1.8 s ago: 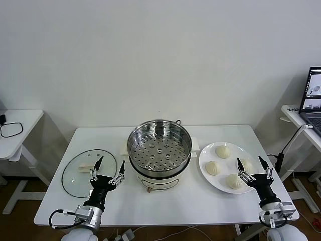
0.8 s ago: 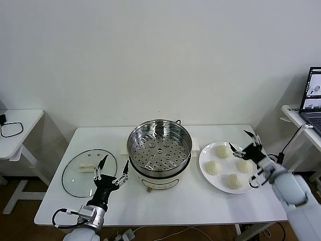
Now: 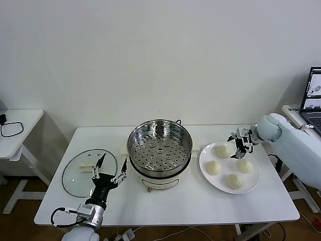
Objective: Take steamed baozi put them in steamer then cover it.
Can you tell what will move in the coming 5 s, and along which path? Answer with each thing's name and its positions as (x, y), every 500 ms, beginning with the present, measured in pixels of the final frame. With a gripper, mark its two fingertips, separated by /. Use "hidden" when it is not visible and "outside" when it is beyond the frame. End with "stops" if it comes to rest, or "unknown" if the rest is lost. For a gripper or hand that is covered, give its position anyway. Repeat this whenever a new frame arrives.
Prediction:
white baozi: (223, 152) (223, 152) (223, 152) (222, 152) (221, 151) (223, 144) (210, 125) (182, 123) (165, 129) (159, 134) (159, 137)
robot's left gripper: (104, 153)/(126, 158) (103, 154)/(125, 159) (103, 154)/(125, 159) (103, 154)/(125, 159) (103, 154)/(125, 159) (103, 153)/(125, 158) (99, 153)/(122, 157) (93, 153)/(116, 157) (90, 153)/(112, 157) (87, 153)/(109, 157) (85, 153)/(108, 157)
robot's right gripper: (231, 141)/(234, 158) (230, 142)/(234, 157) (227, 143)/(230, 158) (226, 144)/(228, 158) (225, 144)/(227, 157) (225, 134)/(229, 147) (202, 115)/(214, 127) (170, 119)/(186, 124) (155, 129)/(170, 130) (152, 134)/(168, 135) (154, 128)/(172, 132)

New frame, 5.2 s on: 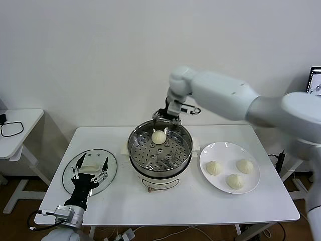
white baozi: (213, 168) (213, 168) (213, 168) (213, 168) (213, 168) (213, 168) (215, 165) (210, 153) (187, 140) (162, 140) (147, 146)
robot's left gripper: (84, 153)/(107, 157) (85, 152)/(109, 156) (87, 153)/(110, 157) (87, 154)/(110, 157) (87, 154)/(110, 158) (87, 154)/(110, 158) (87, 154)/(110, 158) (88, 152)/(111, 157) (83, 152)/(106, 156) (79, 152)/(102, 156) (75, 153)/(98, 157)
robot's right gripper: (163, 119)/(181, 127) (206, 128)/(216, 144) (221, 148)/(227, 165) (219, 156)/(223, 173) (216, 159)/(219, 176) (214, 161)/(217, 175) (218, 158)/(221, 172) (217, 141)/(220, 157) (188, 130)/(191, 147) (159, 132)/(160, 147) (148, 139)/(149, 154)

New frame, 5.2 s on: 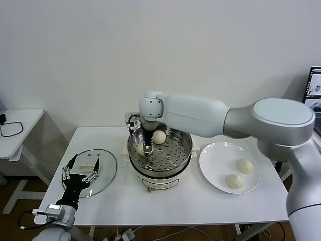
white baozi: (235, 181) (235, 181) (235, 181) (235, 181) (234, 181) (234, 181) (234, 181) (232, 169) (216, 144) (189, 131) (171, 140)
robot's left gripper: (76, 154)/(99, 157) (77, 155)/(100, 158) (80, 154)/(103, 158) (82, 154)/(105, 158) stops
robot's right gripper: (146, 141)/(147, 156) (148, 138)/(149, 155) (188, 128)/(190, 146) (237, 150)/(242, 169) (244, 165)/(248, 183) (237, 171)/(242, 189) (235, 174)/(239, 187) (234, 165)/(237, 178) (215, 130)/(220, 144) (181, 123)/(193, 134) (161, 140)/(177, 143)

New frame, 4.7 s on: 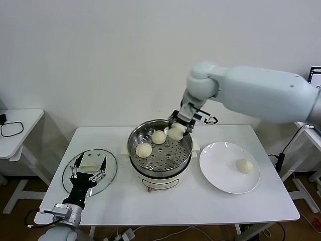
white baozi: (176, 132) (167, 147) (162, 157) (159, 163) stops
robot's right gripper: (169, 130)/(184, 137) (157, 148)/(173, 149) (156, 159)/(171, 158) (152, 164)/(169, 163) (156, 154)/(177, 155) (203, 135)/(219, 148) (240, 144)/(249, 161) (248, 152)/(254, 169) (247, 157)/(253, 173) (246, 157)/(251, 173) (245, 159)/(250, 172)

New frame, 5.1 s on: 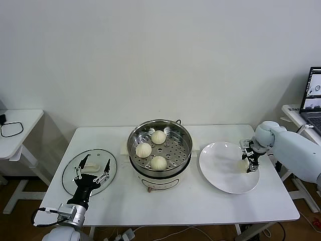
white baozi: (244, 165) (244, 153) (222, 133) (199, 136) (177, 140) (174, 144) (174, 147) stops
robot's left gripper: (87, 154)/(109, 159) (90, 153)/(112, 158) (91, 151)/(113, 156) (86, 152)/(108, 157) (84, 152)/(106, 157) (82, 152)/(104, 157) (80, 153)/(103, 157) (80, 153)/(102, 157) (81, 150)/(104, 154) (86, 146)/(108, 150) (89, 144)/(111, 149)
robot's right gripper: (245, 159)/(250, 172) (243, 144)/(247, 158) (221, 126)/(226, 141) (191, 130)/(196, 145) (178, 133)/(182, 146) (175, 137)/(179, 151) (175, 140)/(179, 153) (179, 132)/(183, 149) (195, 121)/(197, 139) (210, 100)/(199, 117) (230, 112)/(211, 121)

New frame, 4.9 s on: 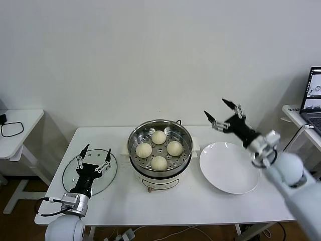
glass lid with cream handle: (89, 173) (89, 173) (89, 173) (89, 173) (89, 173) (89, 173) (89, 173) (89, 172) (79, 163) (84, 149) (113, 145)
robot's left gripper: (87, 144)/(110, 148) (89, 147)/(111, 153) (84, 154)/(98, 164) (82, 160)/(87, 171) (83, 157)/(87, 169) (87, 153)/(90, 164) (91, 152)/(93, 160) (92, 156)/(93, 158) (81, 145)/(81, 147) (81, 128)/(82, 130) (114, 122)/(115, 124)
robot's right gripper: (226, 103)/(208, 114) (242, 146)/(220, 149) (245, 159)/(223, 160) (246, 163)/(224, 163) (247, 165)/(225, 165) (246, 168)/(224, 168) (245, 169)/(223, 170) (243, 170)/(221, 171) (242, 169)/(220, 170) (241, 170)/(220, 171) (243, 172)/(221, 173)

